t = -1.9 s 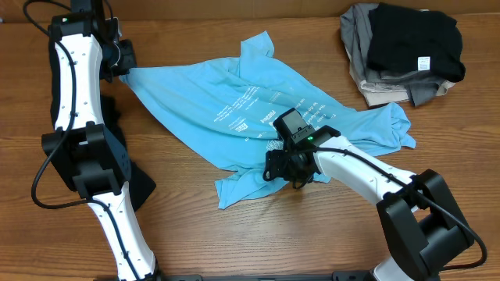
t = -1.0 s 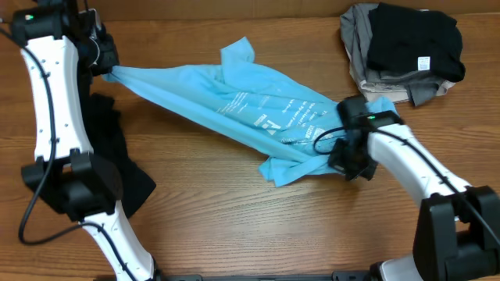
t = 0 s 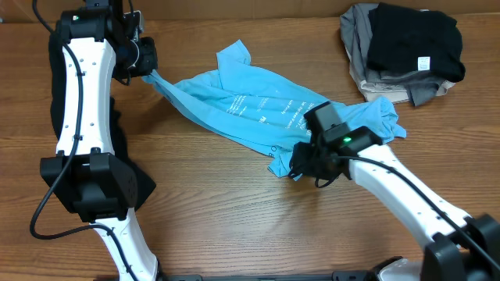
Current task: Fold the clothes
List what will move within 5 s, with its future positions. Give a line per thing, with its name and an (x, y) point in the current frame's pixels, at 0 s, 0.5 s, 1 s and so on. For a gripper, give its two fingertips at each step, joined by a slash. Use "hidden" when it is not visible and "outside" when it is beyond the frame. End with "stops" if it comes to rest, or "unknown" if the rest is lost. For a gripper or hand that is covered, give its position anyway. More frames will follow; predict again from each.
light blue printed T-shirt: (269, 112) (269, 112) (266, 110) (252, 103) (230, 107) (237, 84) (244, 61) (259, 17) (245, 43) (234, 85) (236, 109)
robot's left gripper: (150, 69)/(150, 68) (148, 68)/(148, 68) (146, 67)/(146, 67) (92, 23)/(92, 22) outside outside outside outside (83, 42)/(83, 42) (98, 100)/(99, 100) (102, 141)/(102, 141)
robot's right gripper: (292, 165)/(309, 168) (291, 169)/(307, 174) (302, 173)/(302, 173) (385, 90)/(385, 90) outside (451, 2)/(451, 2) outside outside (393, 38)/(393, 38) (389, 80)/(390, 80) (384, 163)/(384, 163)

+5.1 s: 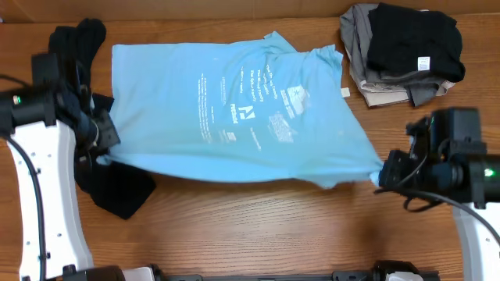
robot's left gripper: (103, 150)/(103, 150) (99, 166)/(99, 166) (106, 140)/(106, 140) (110, 132)/(112, 131) (88, 110)/(117, 95) (87, 29)/(121, 21) (114, 50)/(141, 46) (114, 54)/(141, 50) (114, 57)/(139, 54) (127, 57)/(128, 57) (123, 81)/(123, 81)
robot's right gripper: (382, 175)/(382, 175) (381, 162)/(381, 162) (359, 131)/(359, 132) (341, 125)/(344, 125) (337, 93)/(363, 98) (325, 70)/(353, 71) (318, 74)/(346, 73) (317, 71)/(343, 70) (307, 71)/(331, 69) (316, 57)/(334, 56) (329, 32)/(346, 31)

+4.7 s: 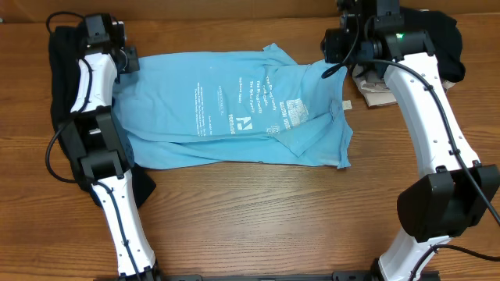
robot's left gripper: (126, 63)/(126, 63) (114, 72)/(114, 72) (108, 61)/(108, 61) (108, 60)/(108, 60) (107, 59)/(108, 59) (107, 58)/(108, 58) (107, 58)/(107, 58) (107, 56)/(107, 56) (106, 53)/(106, 53) stops
robot's right gripper: (323, 46)/(339, 45) (324, 37)/(343, 37) (321, 57)/(338, 57) (332, 55)/(348, 55) (326, 61)/(341, 61) (328, 73)/(328, 73) (296, 116)/(297, 116) (274, 118)/(297, 113) (302, 86)/(322, 89) (299, 84)/(306, 86) (299, 80)/(306, 82)

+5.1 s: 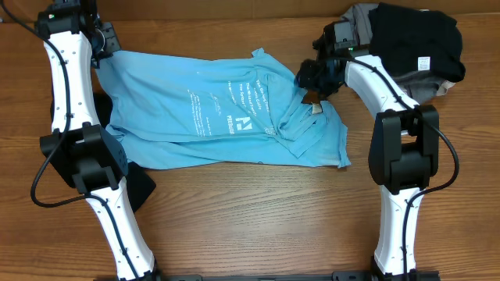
light blue printed T-shirt: (220, 112) (221, 106) (222, 100) (228, 93) (238, 112) (241, 115) (242, 117) (242, 117) (244, 115) (245, 113) (251, 112)
robot's left gripper: (105, 51)/(105, 51) (105, 51)/(105, 50) (105, 50)/(105, 50) (106, 54)/(106, 54) (117, 96)/(117, 96) (102, 118)/(138, 108) (121, 129)/(145, 122) (140, 123)/(141, 123) (141, 105)/(144, 104) (146, 92)/(147, 92) (148, 92)/(149, 92)
robot's right gripper: (296, 82)/(312, 87) (296, 90)/(300, 90) (327, 19)/(327, 19) (332, 33)/(332, 33) (348, 57)/(354, 58) (342, 71)/(355, 74) (335, 75)/(350, 77) (334, 74)/(351, 77) (330, 100)/(345, 103) (327, 103)/(343, 106) (323, 106)/(340, 111)

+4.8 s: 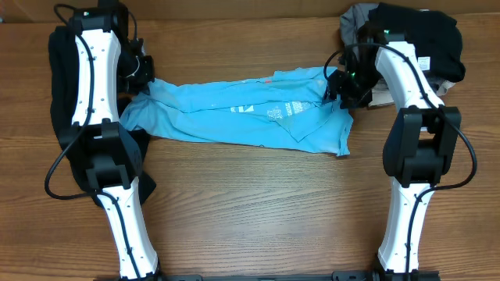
light blue printed T-shirt: (246, 112) (259, 112) (271, 112) (281, 112) (283, 112) (287, 113) (291, 110) (286, 109) (283, 108) (290, 106) (298, 104)
robot's left gripper: (146, 93)/(147, 92) (184, 88)/(185, 88) (248, 90)/(266, 93) (214, 79)/(251, 79) (154, 70)/(191, 64) (135, 72)/(172, 63) (129, 72)/(166, 63) (129, 72)/(166, 64) (129, 70)/(166, 62) (129, 70)/(166, 62) (129, 64)/(166, 56)
robot's right gripper: (324, 103)/(340, 107) (322, 106)/(340, 111) (321, 105)/(339, 110) (322, 96)/(344, 102) (329, 108)/(348, 112) (348, 106)/(349, 107) (291, 83)/(296, 82) (253, 110)/(287, 109) (282, 133)/(314, 135) (303, 136)/(322, 139) (309, 95)/(340, 94)

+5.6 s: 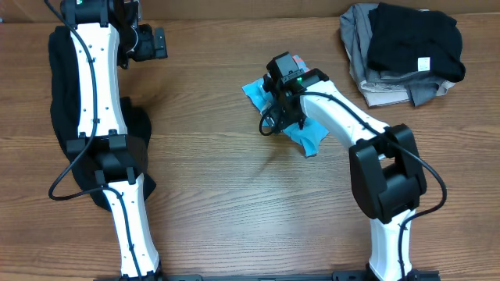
light blue printed T-shirt: (294, 104) (292, 104) (309, 86) (385, 57) (461, 29) (452, 30) (422, 39) stops
robot's right gripper: (274, 124)/(298, 109) (289, 117)/(290, 116) (307, 76)/(308, 75) outside outside (419, 14)/(426, 13) (376, 32)/(416, 32) (328, 14)/(372, 3) (326, 40)/(368, 33) outside (371, 4)/outside

